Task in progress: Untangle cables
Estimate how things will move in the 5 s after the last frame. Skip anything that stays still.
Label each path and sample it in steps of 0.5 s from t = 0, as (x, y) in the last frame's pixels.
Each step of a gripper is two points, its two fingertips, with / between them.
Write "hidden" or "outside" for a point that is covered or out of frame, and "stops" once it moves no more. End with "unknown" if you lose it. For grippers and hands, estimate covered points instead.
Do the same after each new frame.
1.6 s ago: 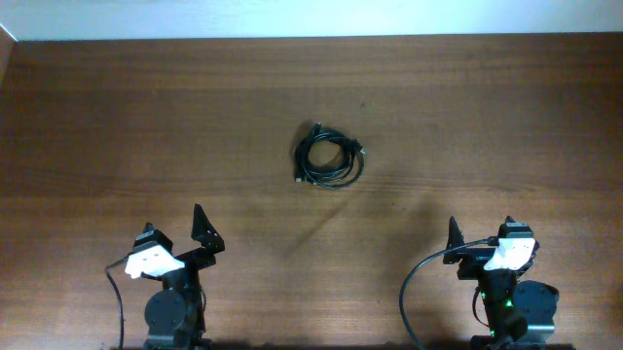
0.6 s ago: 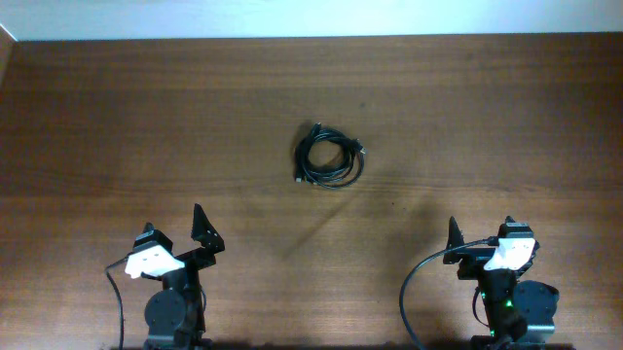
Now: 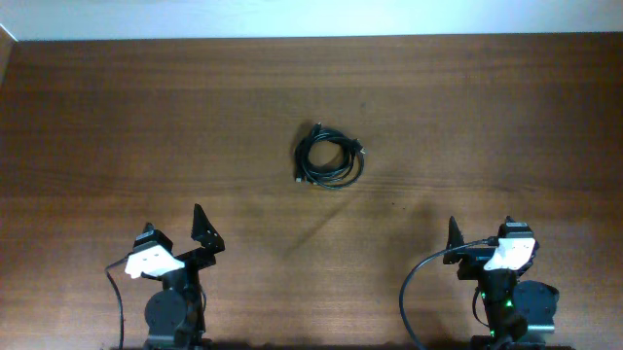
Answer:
robot's left gripper: (152, 225)/(197, 206) (152, 225)/(197, 206) (152, 225)/(197, 206) (152, 225)/(197, 206) (167, 221)/(216, 212) (195, 202)/(246, 207) (252, 134)/(298, 151) (249, 109)/(298, 121) (259, 114)/(304, 126) (268, 115)/(313, 129) (283, 146)/(322, 158)
robot's right gripper: (453, 219)/(505, 219) (447, 219)/(498, 215) (436, 227)/(485, 217) (427, 227)/(475, 211) (421, 230)/(465, 213) (424, 203)/(469, 189) (403, 196)/(450, 176) (399, 195)/(446, 174) (396, 158)/(443, 138) (419, 104)/(477, 84) (424, 110)/(483, 90)

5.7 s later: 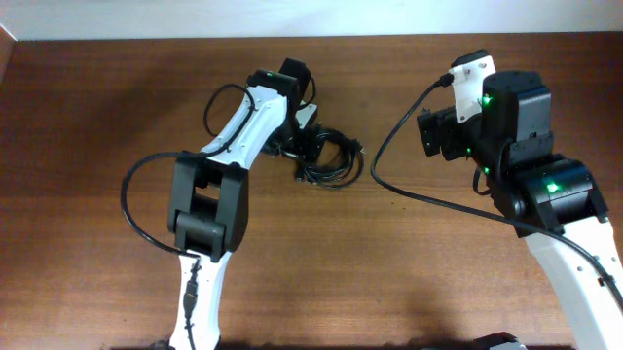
thick black cable: (329, 157) (329, 157) (329, 157) (330, 163) (331, 174) (324, 166) (327, 177) stops
thin black cable with gold plugs: (329, 157) (329, 157) (329, 157) (330, 163) (331, 174) (325, 168) (327, 173) stops
thin black cable: (329, 157) (329, 157) (329, 157) (330, 163) (331, 174) (325, 168) (327, 173) stops
robot's left gripper: (278, 154)/(315, 164) (293, 155)/(329, 167) (300, 154)/(324, 161) (309, 160)/(312, 161) (308, 154)/(310, 155) (302, 101)/(304, 102) (291, 151)/(326, 162) (303, 157)/(342, 173) (312, 143)/(330, 179) (320, 143)/(334, 175) (327, 159)/(327, 160)
robot's right gripper: (424, 113)/(483, 92) (425, 113)/(483, 92) (425, 115)/(483, 95) (425, 116)/(483, 95) (425, 117)/(483, 96) (419, 121)/(474, 100) (419, 121)/(474, 100) stops

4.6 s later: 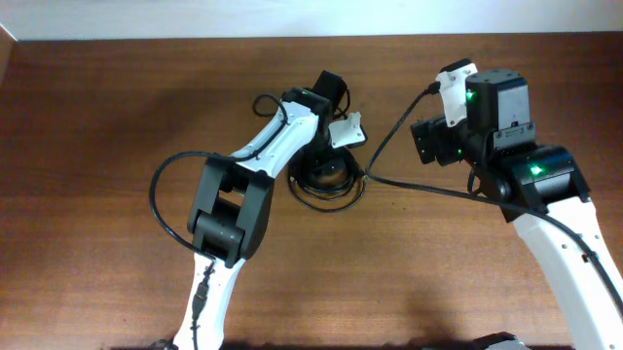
thick black cable: (326, 179) (332, 180) (330, 117) (319, 101) (308, 90) (301, 90) (296, 91) (295, 90) (296, 91) (298, 92) (303, 92)
thin black cable with gold plugs: (326, 174) (331, 177) (325, 115) (314, 97) (300, 86) (295, 85) stops
thin black cable: (326, 174) (331, 177) (324, 116) (312, 99) (298, 89) (293, 88) stops
robot's left gripper: (321, 148)/(333, 174) (326, 156)/(326, 157) (318, 81)/(319, 82) (291, 74)/(293, 75) (275, 58)/(276, 59) (264, 62)/(266, 64) stops
robot's right gripper: (420, 126)/(474, 105) (420, 126)/(474, 105) (413, 128)/(466, 106) (364, 145)/(409, 116) (355, 143)/(398, 115) (337, 133)/(380, 103) (331, 106)/(376, 74) (332, 100)/(379, 68) (353, 118)/(396, 81) (356, 126)/(403, 91) (335, 122)/(384, 86)

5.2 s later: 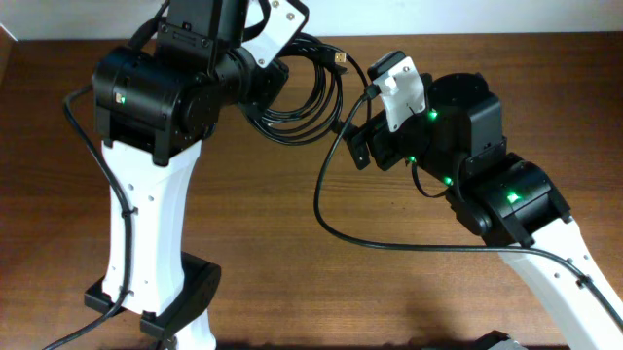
thick black cable: (304, 92) (302, 93) (302, 94) (279, 90) (232, 77) (240, 74) (270, 74) (250, 119) (212, 181) (255, 171) (261, 169)
thin black cable with gold plugs: (294, 87) (292, 88) (290, 92) (247, 94) (167, 93) (156, 99) (170, 109) (184, 122) (199, 135) (266, 113) (271, 109)
thin black cable: (292, 90) (291, 91) (289, 95) (245, 96) (167, 93) (155, 98) (167, 107) (182, 117) (198, 129) (268, 107) (273, 103)
robot's left gripper: (265, 63)/(267, 64) (265, 64)/(266, 65) (264, 66)/(266, 67) (236, 62)/(238, 63) (120, 60)/(122, 61) (122, 54)/(123, 54) (106, 61)/(108, 61) (37, 122)/(39, 122) (157, 85)/(158, 85) (240, 72)/(241, 72) (243, 68)/(244, 68)
robot's right gripper: (336, 122)/(385, 86) (339, 113)/(360, 97) (363, 99)/(363, 99) (448, 75)/(449, 75) (489, 74)/(490, 74) (568, 68)/(569, 68) (574, 69)/(574, 69) outside (591, 77)/outside (440, 87)/(476, 80) (361, 141)/(392, 124)

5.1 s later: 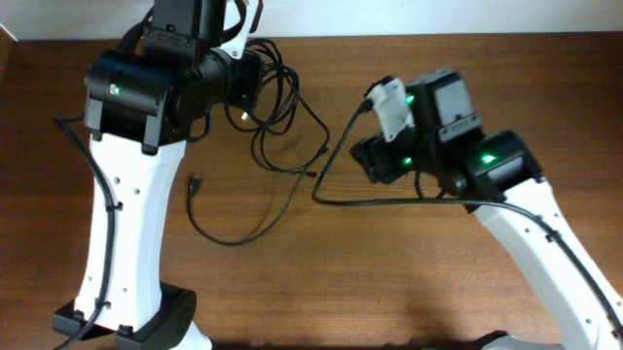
thick black cable: (262, 168) (273, 169) (280, 172) (283, 170) (299, 164) (314, 158) (352, 145) (435, 123) (523, 135) (549, 135) (553, 133)
thin black cable with gold plugs: (272, 108) (283, 114) (290, 123) (290, 125) (293, 128) (296, 132) (281, 132) (236, 127) (208, 127) (222, 134) (253, 142)
thin black cable: (274, 102) (283, 108) (289, 117) (289, 119) (292, 119) (294, 119) (278, 119) (231, 119) (206, 122) (221, 128) (251, 136)
robot's left gripper: (243, 68)/(244, 68) (281, 83)/(282, 84) (274, 86)/(275, 87) (274, 87)/(275, 87) (279, 91)/(280, 91) (280, 93)/(281, 94) (246, 90)/(247, 90) (172, 90)/(173, 90) (165, 89)/(166, 89) (172, 92)/(173, 92) (222, 96)/(223, 97)
robot's right gripper: (351, 154)/(381, 135) (329, 173)/(358, 148) (334, 173)/(357, 153) (324, 159)/(352, 136) (320, 145)/(341, 126) (335, 130)/(335, 130) (455, 93)/(455, 93) (565, 94)/(565, 94) outside outside outside

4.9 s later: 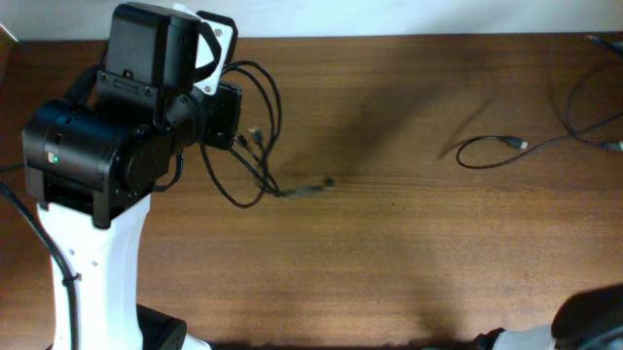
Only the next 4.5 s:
thick black cable: (553, 131) (551, 142) (559, 145) (550, 120) (537, 98) (528, 95) stops
thin black cable with gold plugs: (254, 142) (249, 140) (259, 142) (272, 148) (286, 150) (306, 152) (301, 153) (291, 151) (269, 134) (270, 147)
thin black cable: (251, 136) (248, 134) (257, 137) (269, 142) (284, 144) (304, 146) (299, 147) (289, 145) (267, 129) (265, 144)
robot's left gripper: (219, 96)/(220, 97) (225, 97)/(226, 97) (237, 98)/(237, 98) (244, 99)/(245, 100) (256, 98)/(257, 98) (284, 100)/(285, 101) (281, 104)/(282, 105) (278, 105)/(279, 105) (240, 73)/(243, 74) (250, 75)/(297, 92)
robot's right gripper: outside outside outside outside outside (561, 76)/(602, 83) (570, 54)/outside (491, 42)/(541, 43) (399, 56)/(454, 38) (397, 72)/(454, 51)

